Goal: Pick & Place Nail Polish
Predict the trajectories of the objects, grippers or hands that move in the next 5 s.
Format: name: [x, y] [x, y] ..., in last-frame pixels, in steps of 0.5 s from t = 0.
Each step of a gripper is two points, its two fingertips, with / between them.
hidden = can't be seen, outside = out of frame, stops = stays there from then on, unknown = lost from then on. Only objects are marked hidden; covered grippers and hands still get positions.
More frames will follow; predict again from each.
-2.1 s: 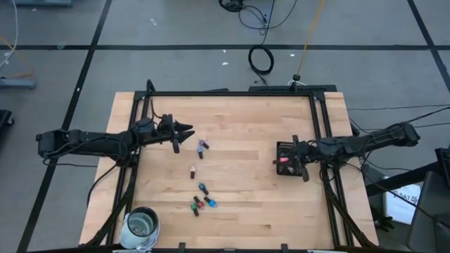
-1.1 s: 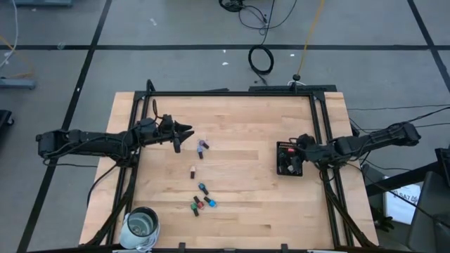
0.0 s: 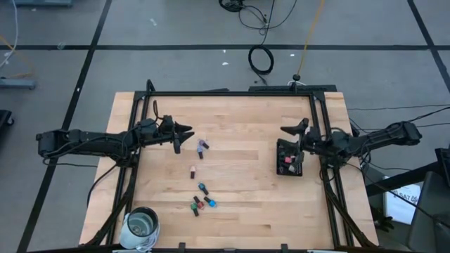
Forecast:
red nail polish bottle: [199, 202] [199, 202] [199, 202] [199, 202] [199, 202] [201, 202] [210, 200] [214, 196] [207, 188] [209, 186] [210, 185]
cream nail polish bottle: [193, 172] [193, 172] hidden hidden hidden hidden hidden [201, 166] stops
robot's left gripper: [194, 128]/[195, 133] [196, 148]/[198, 153] [191, 171]/[194, 176] [189, 170]/[193, 174] [184, 162]/[189, 166] [204, 187]/[202, 193] [199, 204]/[195, 210] [200, 205]/[197, 211] [201, 196]/[200, 203] [200, 191]/[200, 197] [200, 192]/[200, 196]
robot's right gripper: [277, 139]/[279, 129] [270, 147]/[271, 136] stops

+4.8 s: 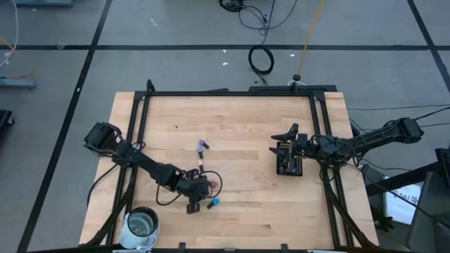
green nail polish bottle: hidden hidden [209, 193] [242, 180] [266, 176] hidden hidden hidden hidden hidden hidden
bright blue nail polish bottle: [213, 203] [213, 203] [213, 203] [231, 234] [236, 241] stops
robot's left gripper: [200, 192]/[200, 196] [201, 192]/[201, 196] [205, 187]/[205, 188] [212, 177]/[212, 177] [215, 170]/[215, 170] [218, 161]/[218, 163] [218, 156]/[218, 157] stops
robot's right gripper: [269, 147]/[270, 137] [269, 147]/[270, 137] [269, 147]/[270, 137] [269, 147]/[270, 137] [268, 149]/[269, 140] [265, 163]/[267, 153] [270, 180]/[271, 170] [270, 182]/[271, 172] [272, 182]/[273, 173] [271, 178]/[272, 174] [265, 175]/[265, 173]

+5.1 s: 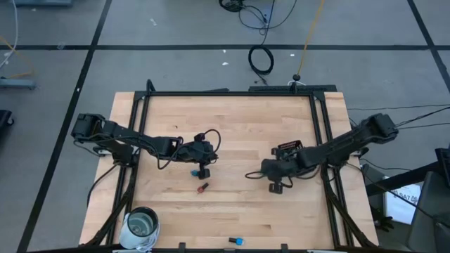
robot's right gripper: [264, 175]/[264, 172] [287, 155]/[289, 153] [296, 168]/[297, 166] [283, 173]/[284, 171] [287, 165]/[288, 163] [283, 172]/[285, 169] [281, 174]/[285, 168] [267, 173]/[267, 166] [251, 219]/[247, 208] [241, 237]/[238, 225] [239, 248]/[237, 236]

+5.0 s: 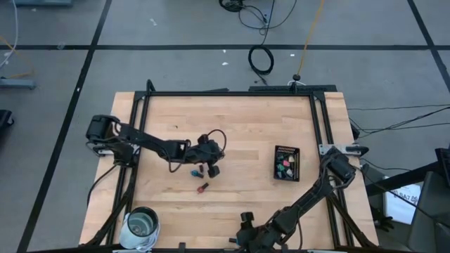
bright blue nail polish bottle: [236, 241] [232, 231] [227, 220] [231, 220] [231, 220] [231, 219] [240, 207] [251, 192] [261, 179] [271, 171] [280, 163]
robot's left gripper: [224, 154]/[224, 155] [227, 157]/[227, 158] [222, 170]/[222, 172] [217, 180]/[217, 182] [217, 180]/[216, 181] [217, 179]/[217, 181] [217, 179]/[217, 181] [218, 178]/[218, 179] [220, 155]/[220, 157] [211, 126]/[211, 127] [209, 121]/[209, 122]
robot's right gripper: [239, 248]/[237, 236] [236, 223]/[236, 212] [229, 210]/[230, 200] [228, 225]/[227, 214] [232, 224]/[231, 213] [234, 224]/[232, 213] [236, 219]/[235, 216] [240, 206]/[239, 204] [266, 179]/[267, 177] [286, 167]/[287, 165] [291, 163]/[292, 161]

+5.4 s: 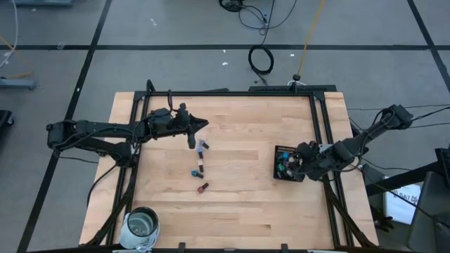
cream nail polish bottle: [201, 166] [201, 166] [201, 166] [201, 166] [201, 166] hidden [191, 164] stops
pale blue nail polish bottle: [200, 152] [200, 152] hidden hidden hidden hidden [190, 146] stops
robot's left gripper: [209, 121]/[209, 122] [209, 121]/[209, 122] [205, 123]/[207, 128] [209, 140]/[210, 152] [209, 150]/[211, 159] [195, 152]/[199, 160] [180, 143]/[185, 151] [181, 139]/[182, 149] [186, 138]/[185, 148] [188, 142]/[187, 152] [186, 147]/[189, 156]
robot's right gripper: [288, 164]/[293, 157] [274, 141]/[280, 132] [271, 133]/[275, 122] [274, 125]/[277, 115] [272, 132]/[273, 122] stops

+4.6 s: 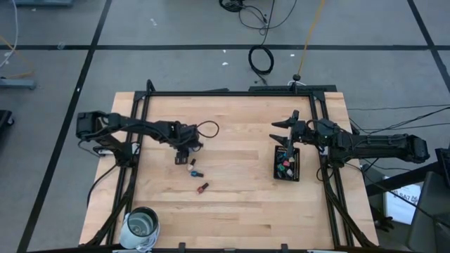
pale blue nail polish bottle: [190, 148] [190, 148] [190, 148] [190, 148] [190, 148] [190, 148] [195, 148] [209, 149] [225, 145] [224, 151] [224, 162]
robot's left gripper: [188, 144]/[188, 154] [185, 147]/[188, 156] [182, 150]/[184, 158] [180, 150]/[182, 159] [180, 148]/[183, 157] [184, 150]/[184, 154] [190, 148]/[190, 149] [207, 151]/[207, 152] [225, 147]/[225, 149] [224, 154]/[224, 155] [222, 165]/[222, 166]
robot's right gripper: [269, 134]/[271, 124] [269, 134]/[271, 124] [269, 134]/[271, 124] [269, 134]/[271, 124] [269, 134]/[271, 125] [269, 134]/[271, 125] [269, 134]/[271, 125] [269, 135]/[270, 126] [262, 137]/[265, 127] [251, 140]/[253, 130] [236, 161]/[234, 150]

